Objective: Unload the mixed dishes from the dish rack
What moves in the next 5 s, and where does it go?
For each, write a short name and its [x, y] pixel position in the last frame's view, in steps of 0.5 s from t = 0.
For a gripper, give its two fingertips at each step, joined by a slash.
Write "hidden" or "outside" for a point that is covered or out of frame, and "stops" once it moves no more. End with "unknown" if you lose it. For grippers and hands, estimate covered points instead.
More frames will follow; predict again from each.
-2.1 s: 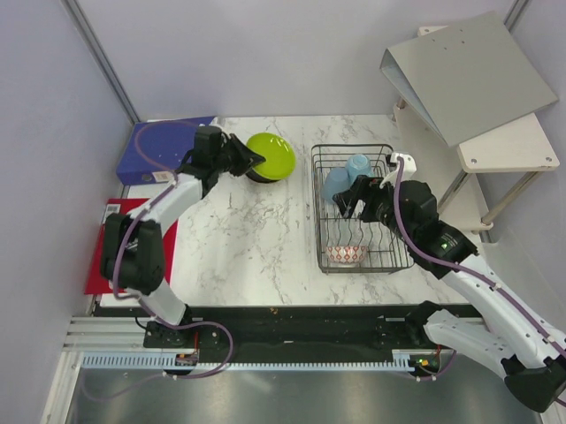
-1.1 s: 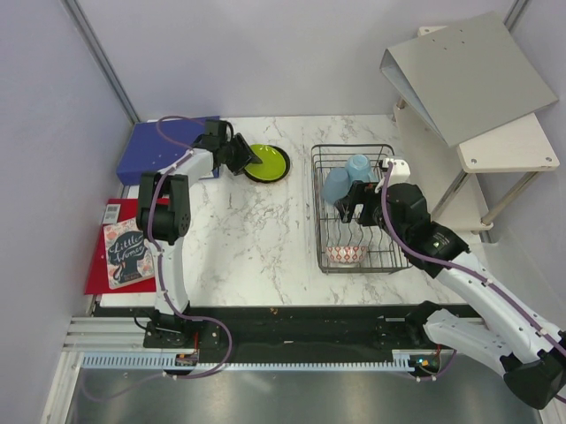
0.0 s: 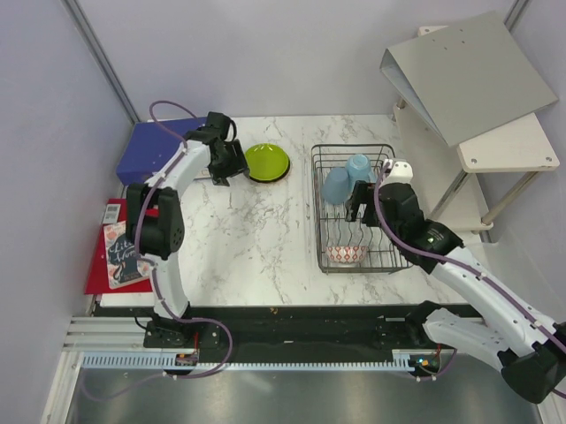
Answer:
blue tumbler: [336, 185] [336, 185] [335, 186] [334, 186] [334, 186] [329, 186] [315, 200] [261, 238] [211, 248] [206, 247] [206, 247]
robot's left gripper: [230, 184]/[249, 176] [259, 213]/[287, 212] [249, 220]/[276, 218] [249, 223]/[276, 221] [250, 223]/[276, 221] [250, 223]/[276, 221] [268, 215]/[285, 214] [280, 214]/[290, 215] [280, 215]/[290, 216] [275, 220]/[288, 219] [223, 208]/[250, 195]
robot's right gripper: [348, 203]/[377, 204] [355, 195]/[386, 199] [331, 168]/[359, 171] [325, 180]/[351, 182] [329, 183]/[348, 185] [324, 173]/[345, 174] [318, 195]/[333, 196] [315, 198]/[315, 198] [314, 199]/[314, 199] [317, 203]/[317, 203] [323, 209]/[325, 208]

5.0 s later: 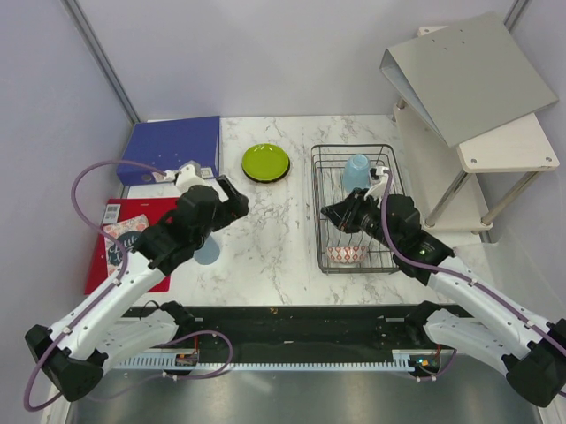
blue tumbler: [206, 247] [206, 247] [206, 247] [209, 246] [228, 226] [250, 200] [268, 205] [271, 208] [284, 199] [298, 189] [292, 218]
robot's left gripper: [219, 211]/[246, 198] [191, 247]/[220, 232] [189, 251]/[217, 236] [193, 248]/[217, 233] [199, 246]/[219, 234] [240, 204]/[251, 194] [269, 200]/[265, 198] [272, 204]/[266, 204] [276, 206]/[272, 207] [229, 188]/[255, 180] [240, 206]/[273, 209]
robot's right gripper: [323, 209]/[326, 209] [321, 211]/[326, 211] [322, 214]/[327, 214] [323, 214]/[328, 213] [322, 215]/[328, 215] [322, 206]/[337, 205] [310, 206]/[321, 203] [294, 210]/[301, 205] [291, 215]/[291, 215] [317, 197]/[317, 197] [305, 217]/[305, 217]

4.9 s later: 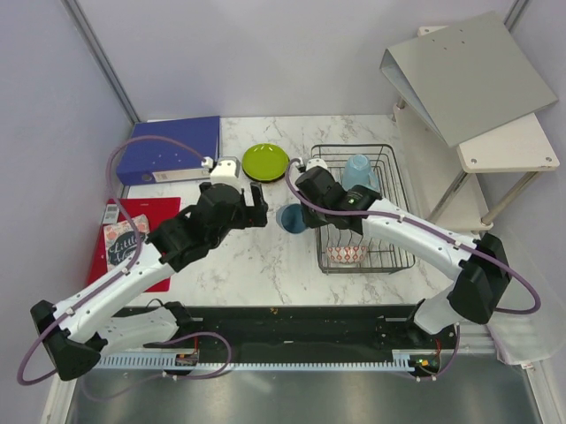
blue tumbler: [292, 218] [290, 218] [288, 220] hidden [230, 198] [212, 189] [208, 192] [208, 192] [208, 192] hidden [208, 192]
robot's left gripper: [234, 204]/[266, 205] [252, 215]/[283, 221] [259, 221]/[280, 225] [262, 221]/[262, 221] [213, 196]/[213, 196] [200, 192]/[200, 192] [193, 197]/[202, 192] [179, 192]/[205, 177] [231, 188]/[261, 183] [236, 207]/[265, 205] [241, 211]/[270, 210]
robot's right gripper: [307, 217]/[307, 217] [303, 217]/[303, 217] [299, 221]/[299, 221] [285, 220]/[315, 210] [304, 202]/[337, 195] [314, 213]/[347, 206] [316, 214]/[349, 207] [317, 214]/[350, 207] [336, 181]/[367, 181] [339, 157]/[368, 159] [344, 161]/[372, 163]

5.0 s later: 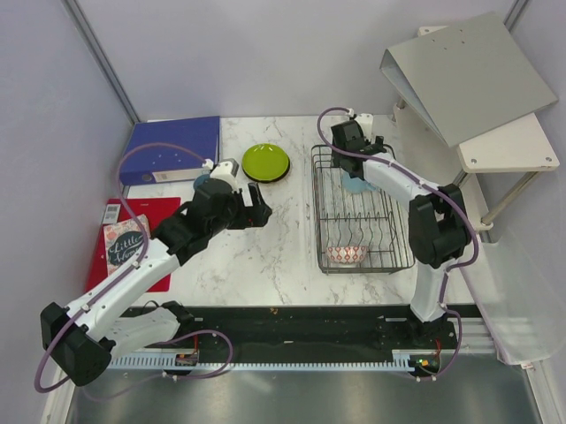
light blue mug: [357, 176] [356, 182] [355, 186] [346, 179] [340, 180] [338, 184] [332, 191] [325, 196] [309, 195] [286, 191] hidden
robot's left gripper: [241, 211]/[270, 210] [243, 214]/[271, 213] [244, 215]/[272, 213] [247, 215]/[275, 213] [282, 203]/[296, 204] [304, 191]/[312, 192] [312, 184]/[320, 189] [324, 199]/[324, 199] [316, 197]/[317, 197] [278, 200]/[278, 201] [216, 198]/[217, 198]
robot's right gripper: [344, 161]/[372, 164] [344, 167]/[369, 170] [346, 176]/[372, 180] [336, 167]/[362, 173] [340, 165]/[345, 177] [340, 168]/[335, 177] [329, 179]/[325, 184] [325, 182]/[322, 188] [319, 179]/[328, 184] [343, 172]/[364, 178] [355, 182]/[380, 190]

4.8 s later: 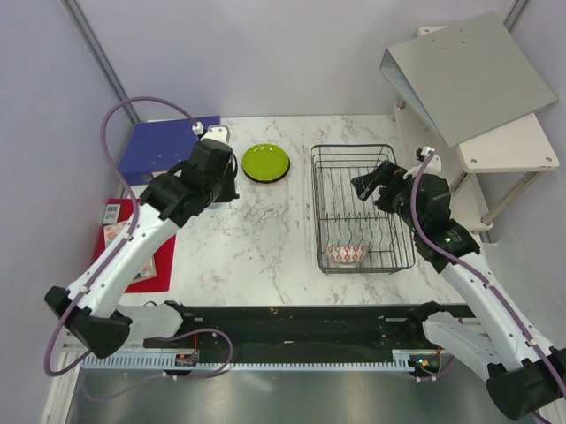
red and blue patterned bowl: [346, 254] [346, 254] [346, 254] [346, 254] [346, 254] [346, 254] [346, 254] [346, 254] [345, 255] [344, 251] [345, 235]
robot's left gripper: [230, 186]/[231, 186] [204, 210]/[204, 210] [210, 215]/[211, 214] [203, 216]/[215, 212] [184, 202]/[214, 192] [249, 196]/[278, 199] [330, 230]/[344, 251] [343, 244]/[347, 259] [346, 251]/[346, 257] [347, 254]/[347, 257] [346, 243]/[346, 245]
robot's right gripper: [355, 179]/[379, 188] [354, 187]/[380, 195] [352, 192]/[377, 200] [350, 194]/[375, 202] [349, 195]/[374, 202] [351, 210]/[377, 215] [369, 190]/[394, 195] [369, 189]/[394, 194] [366, 191]/[392, 196] stops

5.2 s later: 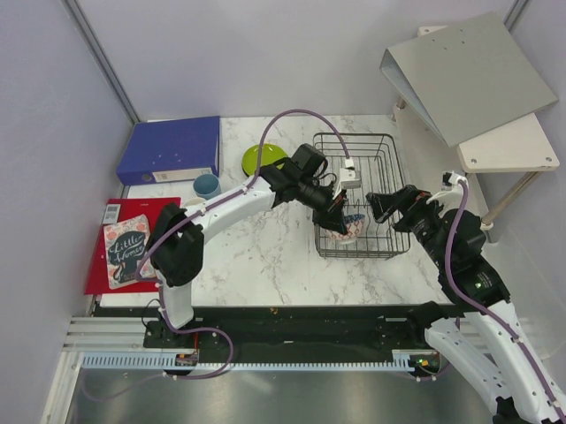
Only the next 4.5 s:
red and blue patterned bowl: [346, 228] [341, 200] [271, 189] [270, 206] [272, 209] [276, 217] [275, 220] [275, 219] [273, 213] [265, 211]
robot's left gripper: [347, 231]/[347, 232] [343, 211]/[343, 212] [286, 209]/[286, 210] [284, 229]/[284, 230] [283, 234]/[283, 235] [287, 243]/[288, 243] [286, 247]/[286, 248] [285, 247]/[285, 248] [260, 214]/[282, 239] [225, 203]/[257, 207]
robot's right gripper: [369, 194]/[394, 198] [374, 193]/[400, 200] [359, 186]/[386, 193] [307, 201]/[334, 198] [295, 206]/[322, 200] [282, 207]/[307, 200] [286, 214]/[292, 212] [287, 222]/[287, 222] [292, 210]/[292, 210] [281, 205]/[282, 205]

